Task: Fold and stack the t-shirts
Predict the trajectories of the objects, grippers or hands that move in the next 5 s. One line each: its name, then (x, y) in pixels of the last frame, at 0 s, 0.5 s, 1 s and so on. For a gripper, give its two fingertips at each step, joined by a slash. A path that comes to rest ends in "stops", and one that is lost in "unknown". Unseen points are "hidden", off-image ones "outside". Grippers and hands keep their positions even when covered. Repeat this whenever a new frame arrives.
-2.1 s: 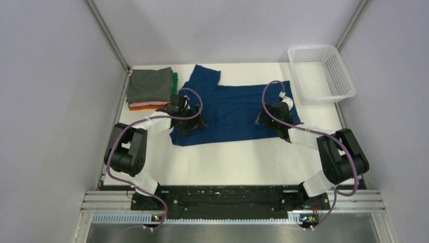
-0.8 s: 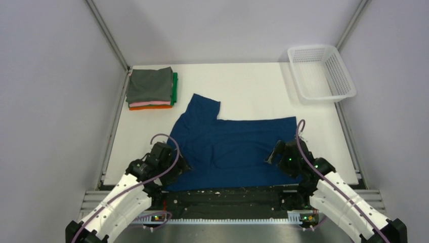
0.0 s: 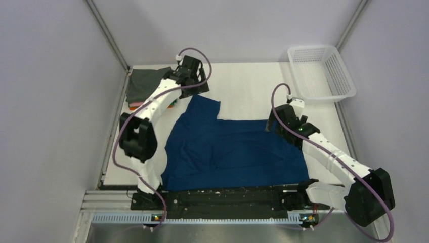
navy blue t-shirt with cartoon print: (231, 151) (231, 151) (231, 151) (231, 151) (231, 151) (231, 151) (232, 153) (233, 156) (234, 161) stops
robot's left gripper: (188, 95)/(205, 91) (189, 94)/(200, 92) (197, 97)/(197, 97) (197, 100)/(197, 100) (196, 98)/(196, 98) (195, 98)/(195, 98) (195, 107)/(195, 107) (196, 128)/(196, 128) (184, 147)/(184, 147) (184, 158)/(184, 158) (178, 182)/(195, 176)
robot's right gripper: (272, 125)/(291, 130) (278, 123)/(296, 130) (280, 121)/(297, 128) (281, 110)/(294, 115) (284, 114)/(293, 117) (291, 120)/(292, 120) (291, 119)/(291, 119) (296, 124)/(296, 124) (301, 131)/(301, 131) (303, 140)/(303, 140) (296, 144)/(308, 153)

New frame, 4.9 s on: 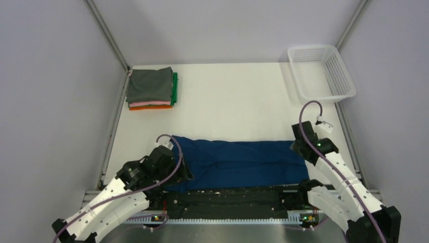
navy blue t-shirt with cartoon print: (234, 164) (234, 164) (237, 150) (241, 126) (235, 124) (235, 124) (235, 124) (234, 124) (233, 125) stops
robot's left gripper: (178, 182)/(193, 177) (184, 167)/(202, 161) (191, 144)/(207, 135) (219, 87)/(231, 80) (234, 80)/(242, 72) (220, 86)/(235, 80) (200, 172)/(215, 169) (211, 175)/(220, 173) (213, 172)/(213, 172) (213, 177)/(213, 177) (213, 178)/(213, 178)
robot's right gripper: (298, 147)/(307, 154) (277, 135)/(294, 143) (266, 142)/(283, 148) (252, 149)/(268, 151) (232, 171)/(246, 166) (243, 168)/(256, 166) (248, 171)/(258, 171) (251, 173)/(256, 173) (256, 175)/(257, 175) (256, 181)/(256, 181) (256, 182)/(258, 182)

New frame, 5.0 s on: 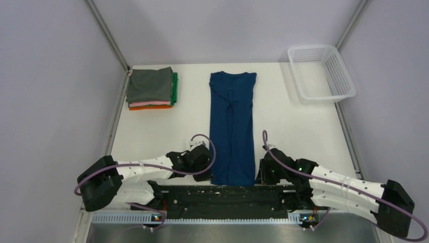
navy blue t-shirt with cartoon print: (233, 128) (233, 128) (233, 128) (232, 133) (232, 125) (232, 112) (232, 109) (232, 108) (232, 108) (232, 108) (232, 114)
robot's left gripper: (213, 178)/(213, 178) (213, 178)/(213, 178) (214, 179)/(214, 179) (210, 182)/(210, 182) (215, 159)/(215, 159) (217, 118)/(217, 118) (216, 111)/(216, 111) (202, 114)/(216, 107) (201, 139)/(214, 132) (211, 139)/(212, 139) (212, 140)/(212, 140)
robot's right gripper: (256, 182)/(258, 182) (254, 181)/(258, 181) (254, 182)/(254, 182) (257, 185)/(257, 185) (252, 161)/(252, 161) (252, 122)/(252, 122) (252, 112)/(252, 112) (247, 106)/(261, 109) (247, 136)/(259, 139) (247, 139)/(252, 141) (250, 142)/(250, 142)

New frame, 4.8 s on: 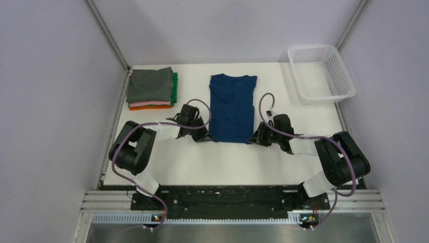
navy blue t-shirt with cartoon print: (232, 108) (232, 120) (233, 130) (233, 124) (233, 120) (232, 118) (231, 118) (231, 118) (231, 117) (223, 115) (207, 106)
robot's left gripper: (213, 139)/(213, 139) (210, 157)/(210, 157) (208, 147)/(208, 147) (207, 114)/(207, 114) (209, 100)/(209, 100) (200, 100)/(213, 94) (200, 121)/(214, 115) (206, 117)/(215, 113) (210, 113)/(212, 113) (210, 113)/(210, 113) (188, 96)/(188, 96)
robot's right gripper: (249, 141)/(250, 141) (251, 159)/(251, 159) (257, 146)/(257, 146) (260, 118)/(260, 118) (258, 105)/(258, 105) (249, 95)/(263, 99) (252, 112)/(266, 116) (236, 102)/(245, 105) (233, 96)/(243, 100) (238, 93)/(251, 97) (255, 98)/(270, 100)

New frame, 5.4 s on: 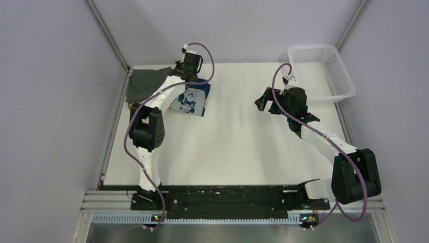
navy blue t-shirt with cartoon print: (190, 96) (177, 81) (171, 74) (168, 71) (168, 69) (162, 74) (156, 78) (153, 80) (151, 82) stops
robot's left gripper: (175, 79)/(175, 79) (167, 63)/(167, 63) (158, 52)/(158, 52) (154, 53)/(154, 53) (156, 50)/(156, 50) (143, 56)/(143, 56) (132, 70)/(132, 70) (118, 72)/(133, 70) (132, 75)/(149, 68) (171, 119)/(188, 113) (174, 124)/(190, 118)
robot's right gripper: (257, 101)/(272, 103) (256, 101)/(272, 103) (256, 102)/(271, 103) (256, 101)/(271, 103) (256, 102)/(271, 104) (255, 104)/(271, 106) (255, 106)/(271, 108) (255, 107)/(270, 109) (264, 110)/(281, 113) (280, 125)/(297, 132) (284, 126)/(302, 134)

